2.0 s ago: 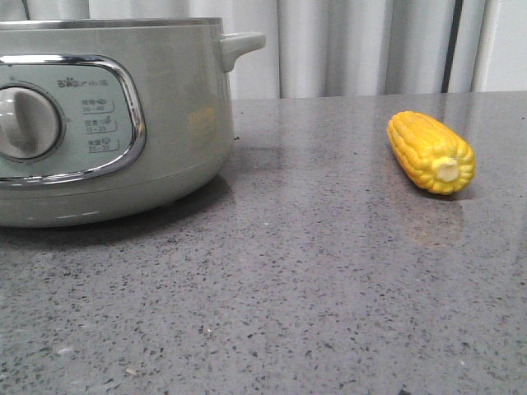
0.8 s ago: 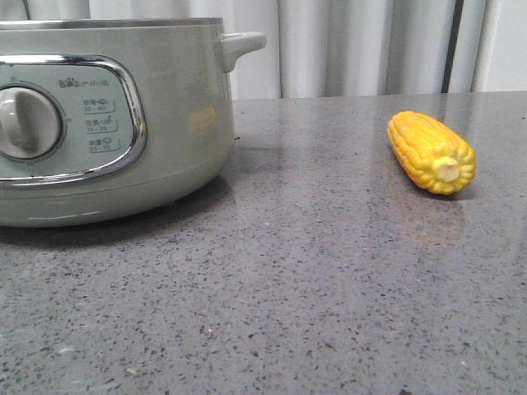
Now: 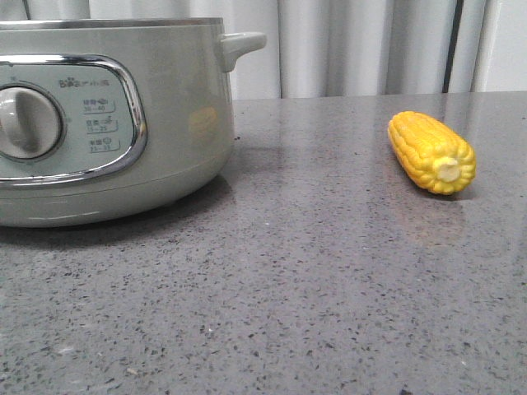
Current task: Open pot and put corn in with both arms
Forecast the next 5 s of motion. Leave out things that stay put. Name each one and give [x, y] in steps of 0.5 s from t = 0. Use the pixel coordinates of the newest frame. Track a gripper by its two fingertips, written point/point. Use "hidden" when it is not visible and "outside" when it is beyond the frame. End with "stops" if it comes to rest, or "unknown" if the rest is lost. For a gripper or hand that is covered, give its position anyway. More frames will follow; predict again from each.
yellow corn cob: [430, 152] [430, 152] [430, 152] [426, 148] hidden [130, 7] hidden hidden hidden hidden hidden
right gripper: outside outside [400, 58]/[496, 81] [402, 129]/[459, 127] outside outside outside outside outside outside outside

